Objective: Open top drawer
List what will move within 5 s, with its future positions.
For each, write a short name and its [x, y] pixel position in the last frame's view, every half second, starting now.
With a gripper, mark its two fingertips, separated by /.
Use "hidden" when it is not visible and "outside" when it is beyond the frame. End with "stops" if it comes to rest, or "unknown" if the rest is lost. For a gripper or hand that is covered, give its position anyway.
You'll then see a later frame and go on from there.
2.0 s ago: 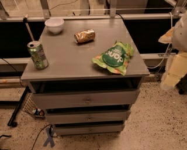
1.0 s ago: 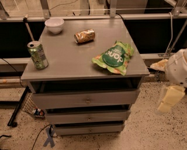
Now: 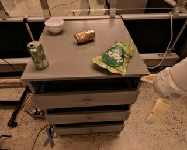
robot gripper: [141, 79]/[148, 123] [134, 80]/[139, 121] [129, 81]/[132, 120] [125, 82]/[127, 120] [122, 83]/[124, 119] [120, 83]/[122, 118] [119, 83]/[120, 117] [113, 82]/[114, 113] [112, 85]/[112, 110] [111, 86]/[111, 106] [111, 87]/[111, 102]

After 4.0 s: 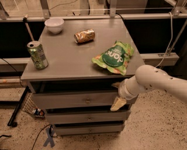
gray wooden drawer: [86, 93] [86, 93] [86, 94] [86, 96] [86, 97] [86, 99] [86, 100] [86, 101] [85, 103] [85, 105] [85, 107]
robot gripper: [112, 85]/[112, 110] [111, 86]/[111, 106] [111, 87]/[111, 102] [111, 90]/[111, 100] [112, 93]/[111, 102] [112, 96]/[112, 106] [113, 98]/[112, 108] [113, 98]/[113, 109] [113, 104]/[113, 115] [114, 106]/[114, 117] [115, 110]/[115, 122]

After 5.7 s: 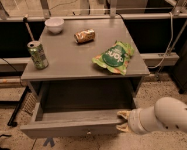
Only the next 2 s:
robot gripper: [117, 113]/[116, 127] [117, 117]/[116, 130] [117, 117]/[116, 130] [117, 117]/[116, 132] [117, 115]/[116, 138]

